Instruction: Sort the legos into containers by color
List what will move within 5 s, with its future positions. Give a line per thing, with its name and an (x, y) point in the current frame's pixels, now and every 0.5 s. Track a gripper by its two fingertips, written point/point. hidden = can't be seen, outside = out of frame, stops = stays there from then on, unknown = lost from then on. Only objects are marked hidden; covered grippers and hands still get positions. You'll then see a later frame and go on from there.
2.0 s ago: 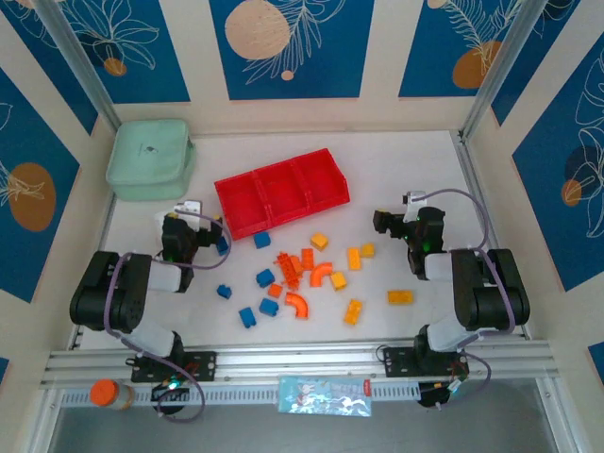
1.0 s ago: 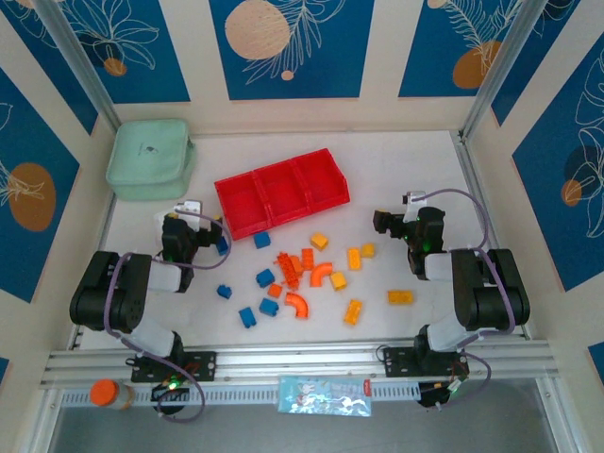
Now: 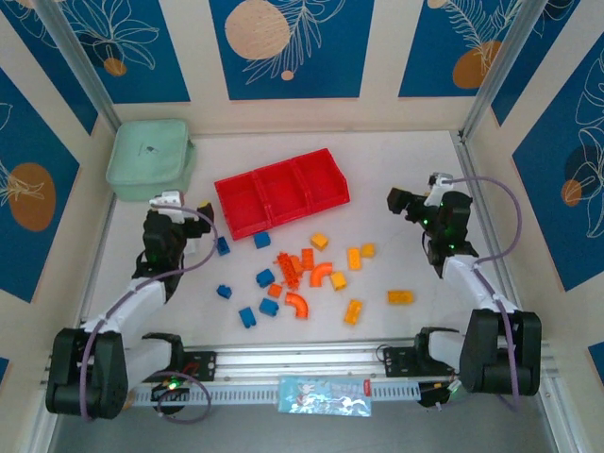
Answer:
robot's left gripper: (168, 206)/(202, 203) (172, 224)/(202, 213) (192, 250)/(222, 240) (203, 258)/(231, 253) (210, 251)/(233, 248) (216, 251)/(229, 248) (216, 252)/(225, 250) (218, 225)/(227, 224) (238, 206)/(247, 206) (241, 206)/(251, 207) (238, 204)/(252, 204)
robot's right gripper: (397, 190)/(426, 196) (379, 209)/(403, 221) (329, 237)/(354, 236) (303, 257)/(327, 246) (296, 261)/(320, 245) (290, 262)/(314, 243) (291, 261)/(316, 242) (297, 242)/(322, 229) (288, 232)/(312, 223) (294, 226)/(316, 217) (298, 224)/(319, 215)

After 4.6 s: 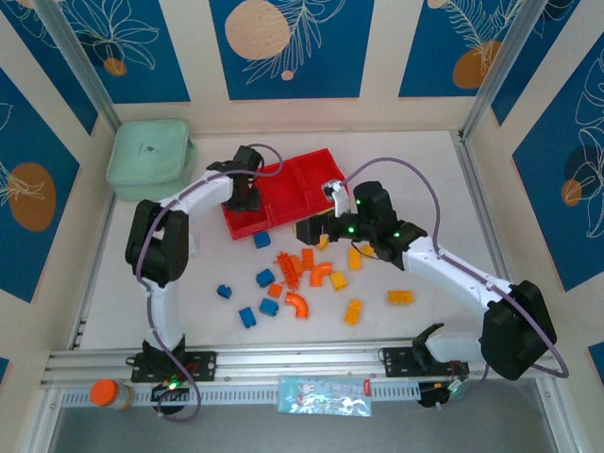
blue lego brick: (261, 240) (261, 240) (261, 240) hidden hidden hidden hidden hidden hidden hidden (242, 199)
robot's left gripper: (240, 206)/(252, 207) (238, 202)/(252, 202) (243, 230)/(259, 229) (248, 243)/(272, 240) (249, 243)/(272, 240) (255, 240)/(271, 237) (255, 243)/(268, 240) (248, 227)/(262, 226) (233, 195)/(246, 193) (233, 181)/(247, 180) (232, 182)/(249, 180)
robot's right gripper: (295, 226)/(317, 217) (298, 225)/(320, 216) (303, 243)/(327, 236) (306, 246)/(331, 238) (309, 244)/(335, 235) (308, 243)/(335, 235) (308, 244)/(335, 235) (301, 234)/(327, 226) (296, 230)/(322, 222) (292, 226)/(318, 219) (292, 225)/(319, 218)

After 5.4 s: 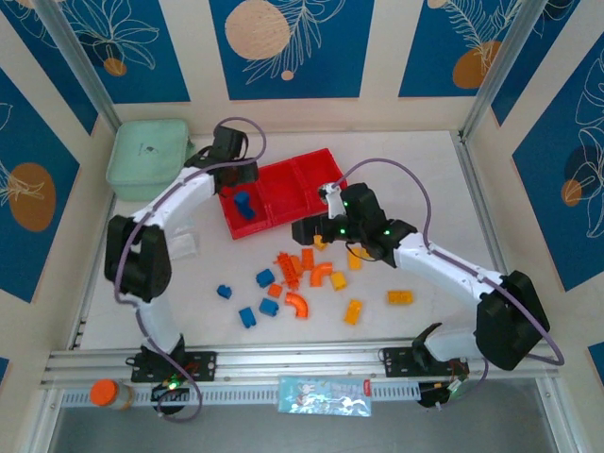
small blue lego brick: (224, 292) (224, 292) (224, 292) hidden (227, 290) (227, 290) (227, 291) hidden hidden (250, 203) (251, 201)
robot's left gripper: (232, 175)/(250, 172) (222, 227)/(242, 223) (207, 283)/(228, 276) (215, 293)/(234, 285) (224, 285)/(237, 279) (223, 285)/(233, 281) (226, 281)/(234, 279) (238, 238)/(245, 237) (243, 200)/(249, 199) (244, 195)/(254, 192) (242, 189)/(253, 186)
robot's right gripper: (295, 227)/(321, 220) (296, 255)/(320, 246) (282, 276)/(306, 264) (283, 274)/(307, 263) (283, 274)/(308, 263) (283, 272)/(307, 261) (282, 266)/(307, 255) (288, 248)/(314, 240) (298, 237)/(324, 232) stops

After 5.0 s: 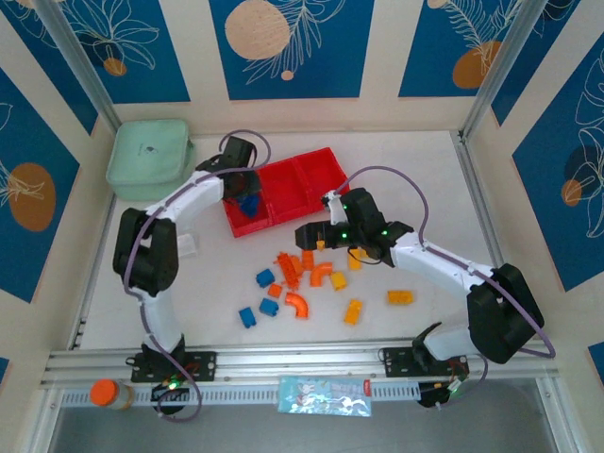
blue lego brick: (265, 278) (265, 278) (265, 278) (265, 278) (263, 278) (260, 277) hidden hidden hidden hidden (243, 187)
robot's left gripper: (242, 189)/(253, 186) (237, 215)/(249, 212) (244, 270)/(263, 268) (250, 277)/(274, 273) (252, 277)/(270, 274) (252, 274)/(267, 272) (243, 228)/(258, 226) (234, 189)/(248, 188) (230, 177)/(250, 176) (225, 201)/(245, 199) (228, 265)/(251, 263)
robot's right gripper: (298, 237)/(324, 232) (298, 243)/(323, 236) (300, 270)/(325, 261) (302, 265)/(327, 257) (302, 263)/(327, 256) (301, 262)/(326, 254) (295, 243)/(320, 237) (292, 238)/(317, 232) (290, 232)/(315, 227) (293, 240)/(318, 233) (290, 273)/(314, 262)

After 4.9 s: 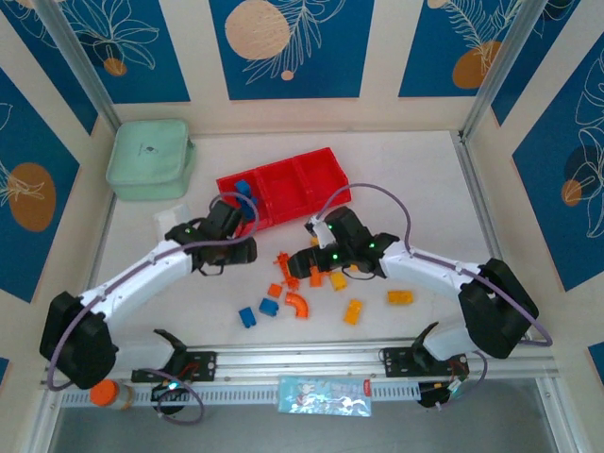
blue lego brick: (247, 317) (247, 318) (246, 319) (246, 319) (243, 313) hidden (246, 205) stops
robot's left gripper: (228, 254)/(250, 252) (231, 301)/(254, 298) (234, 317)/(255, 313) (241, 317)/(252, 314) (238, 299)/(249, 297) (236, 229)/(246, 227) (243, 200)/(253, 199) (237, 198)/(252, 198) (231, 203)/(249, 202) (243, 265)/(263, 267) (262, 300)/(282, 308)
robot's right gripper: (291, 267)/(315, 257) (290, 282)/(315, 272) (290, 283)/(315, 273) (285, 288)/(310, 276) (285, 282)/(308, 269) (294, 244)/(320, 237) (299, 234)/(325, 229) (300, 231)/(326, 227) (302, 239)/(327, 234) (295, 278)/(320, 267) (304, 291)/(329, 282)

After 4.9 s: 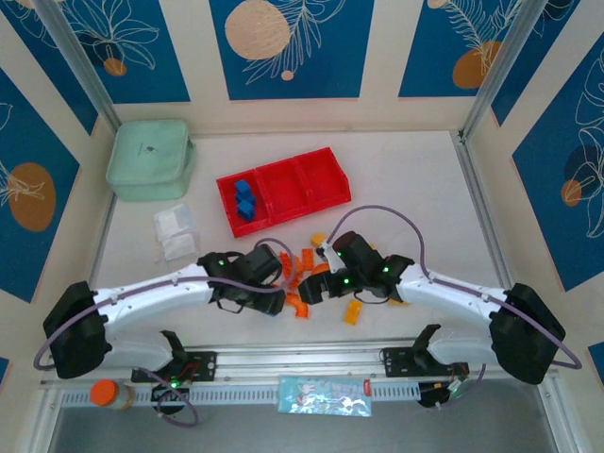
blue lego brick: (269, 307) hidden hidden hidden hidden hidden hidden (247, 198) (255, 207) hidden hidden
robot's left gripper: (256, 297)/(277, 304) (261, 301)/(282, 309) (259, 298)/(280, 305) (258, 304)/(276, 310) (258, 301)/(271, 305) (253, 215)/(266, 216) (238, 196)/(250, 196) (233, 191)/(250, 192) (230, 186)/(249, 186) (249, 242)/(269, 243) (269, 264)/(289, 263)
robot's right gripper: (302, 292)/(327, 283) (308, 286)/(333, 278) (310, 283)/(335, 276) (311, 281)/(335, 275) (313, 278)/(337, 273) (302, 259)/(325, 253) (302, 253)/(326, 248) (302, 250)/(325, 245) (303, 248)/(327, 243) (301, 267)/(325, 261) (313, 272)/(338, 268)

